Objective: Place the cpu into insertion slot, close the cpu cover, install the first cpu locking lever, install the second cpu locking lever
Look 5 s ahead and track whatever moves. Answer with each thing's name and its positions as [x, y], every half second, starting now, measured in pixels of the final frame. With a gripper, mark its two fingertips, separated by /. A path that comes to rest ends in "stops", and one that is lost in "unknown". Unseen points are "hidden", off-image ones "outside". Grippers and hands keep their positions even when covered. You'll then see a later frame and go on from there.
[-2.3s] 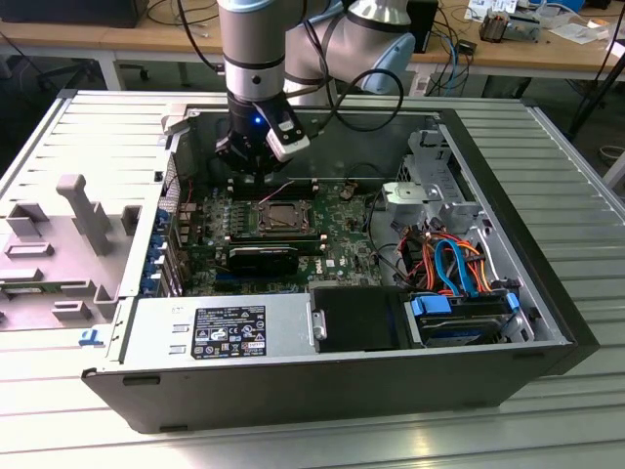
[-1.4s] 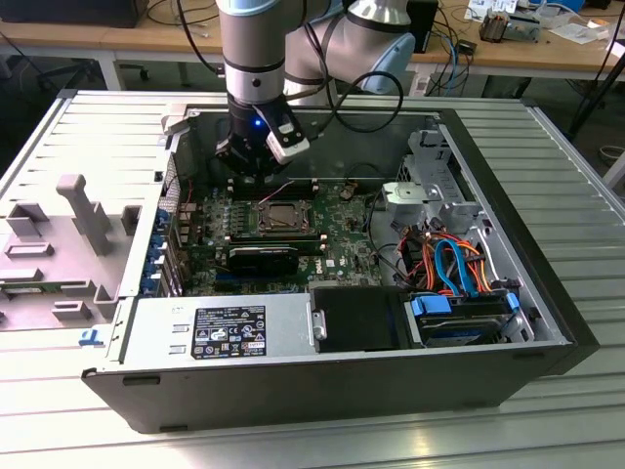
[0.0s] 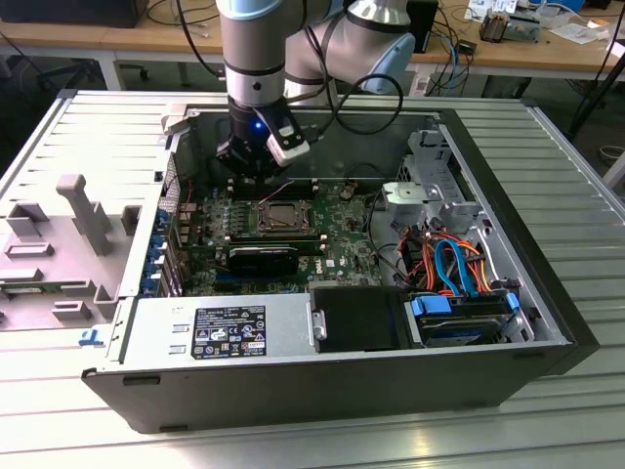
gripper: [261, 193]/[260, 193] [261, 194]/[260, 194] [261, 195]/[260, 195] [261, 195]/[261, 195] [261, 196]/[261, 196] [263, 196]/[262, 196] [265, 196]/[265, 196] stops

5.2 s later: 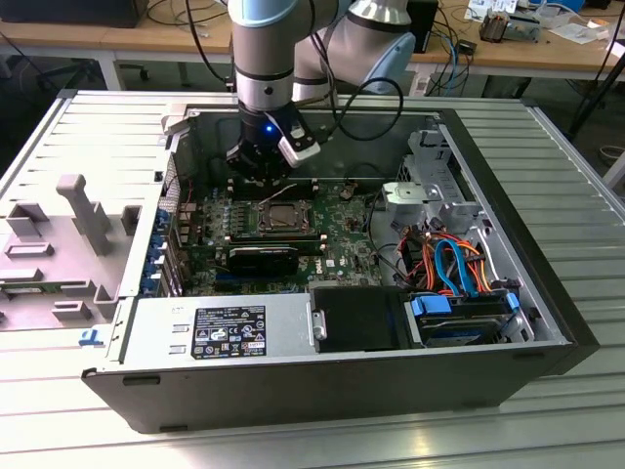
gripper: [268, 195]/[268, 195] [268, 190]/[268, 190] [267, 192]/[267, 192] [267, 195]/[267, 195] [268, 197]/[268, 197] [271, 199]/[271, 199] [274, 200]/[273, 200] [276, 200]/[276, 200] [281, 200]/[281, 200] [284, 200]/[283, 200] [286, 200]/[286, 200]

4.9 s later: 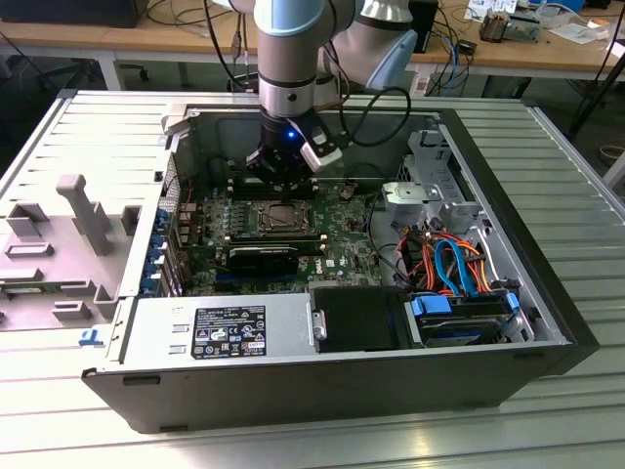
gripper: [286, 200]/[285, 200] [289, 199]/[289, 199] [294, 200]/[293, 200] [296, 200]/[295, 200] [296, 199]/[295, 199] [296, 197]/[295, 197] [296, 193]/[295, 193] [297, 200]/[296, 200] [298, 208]/[297, 208] [298, 212]/[298, 212] [299, 203]/[299, 203]

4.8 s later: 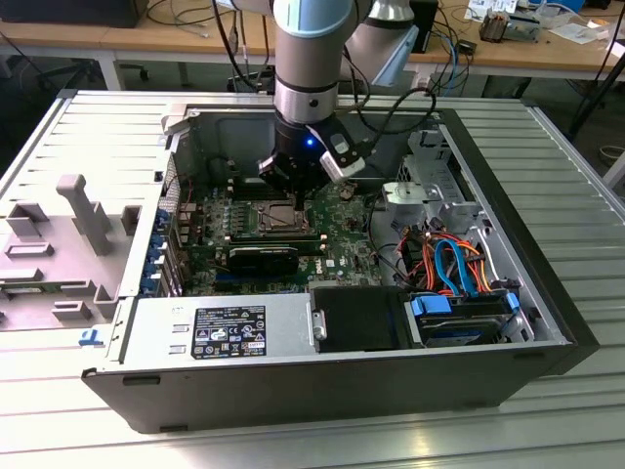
gripper: [299, 207]/[298, 207] [299, 198]/[299, 198] [300, 192]/[299, 192] [300, 192]/[299, 192] [300, 192]/[299, 192] [301, 197]/[301, 197] [304, 200]/[304, 200] [307, 202]/[307, 202] [312, 206]/[311, 206] [307, 225]/[307, 225] [302, 229]/[301, 229]

